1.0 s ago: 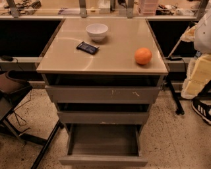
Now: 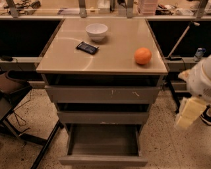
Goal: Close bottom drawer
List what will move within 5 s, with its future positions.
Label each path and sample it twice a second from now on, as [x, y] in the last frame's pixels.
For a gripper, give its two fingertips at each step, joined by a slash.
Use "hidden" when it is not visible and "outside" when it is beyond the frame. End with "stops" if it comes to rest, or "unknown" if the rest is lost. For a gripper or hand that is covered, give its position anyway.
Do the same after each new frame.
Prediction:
white gripper with yellow padded fingers: [179, 76]/[179, 127] [180, 107]/[176, 155] [180, 119]/[175, 167] [179, 121]/[174, 168] outside outside outside outside outside outside outside

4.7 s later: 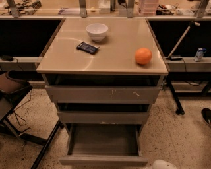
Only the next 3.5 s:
gray drawer: [104, 145] [104, 141] [104, 138] [104, 136] [104, 134] [104, 129] [104, 126] [104, 126]
white gripper with yellow padded fingers: outside [130, 158]/[127, 168] [130, 158]/[127, 168] [128, 156]/[125, 168] [123, 150]/[121, 168] [121, 142]/[116, 164] [120, 136]/[113, 157] [119, 135]/[113, 155]

